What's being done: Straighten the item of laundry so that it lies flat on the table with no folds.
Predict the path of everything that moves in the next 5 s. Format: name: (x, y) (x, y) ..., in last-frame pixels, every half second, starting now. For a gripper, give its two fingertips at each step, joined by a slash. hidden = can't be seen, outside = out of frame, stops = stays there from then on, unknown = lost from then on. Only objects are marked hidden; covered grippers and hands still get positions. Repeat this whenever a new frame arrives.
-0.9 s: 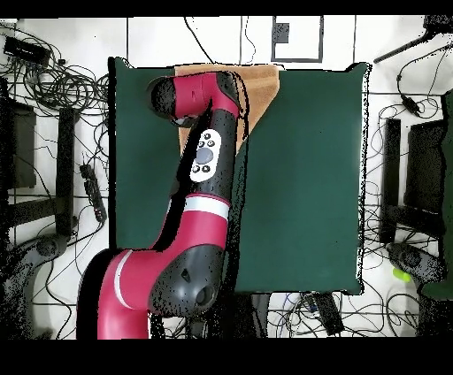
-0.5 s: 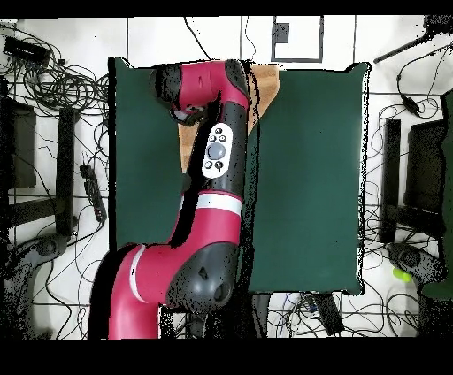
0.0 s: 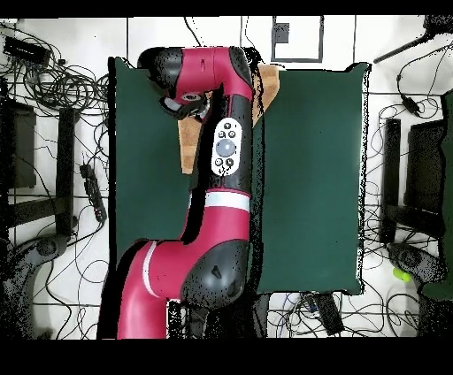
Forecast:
gripper: (205, 118)/(205, 118) (177, 112)/(177, 112) (169, 110)/(169, 110) (164, 109)/(164, 109) (161, 110)/(161, 110) (160, 109)/(160, 109) (158, 103)/(168, 112) (162, 101)/(172, 110) (162, 94)/(172, 104) (170, 90)/(180, 100) (174, 87)/(187, 95)

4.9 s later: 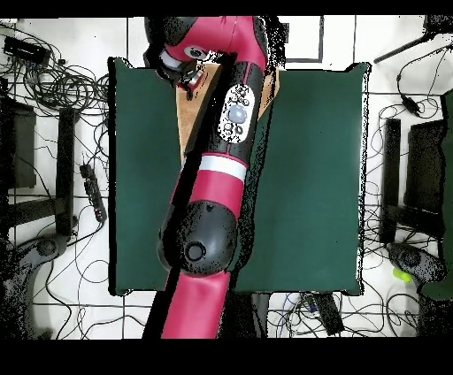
gripper: (173, 88)/(186, 96) (176, 86)/(190, 94) (192, 90)/(205, 97) (214, 96)/(228, 103) (219, 97)/(233, 104) (228, 86)/(242, 92) (237, 84)/(250, 90) (239, 92)/(253, 98) (238, 93)/(252, 99) (242, 97)/(256, 102) (246, 110)/(259, 112)

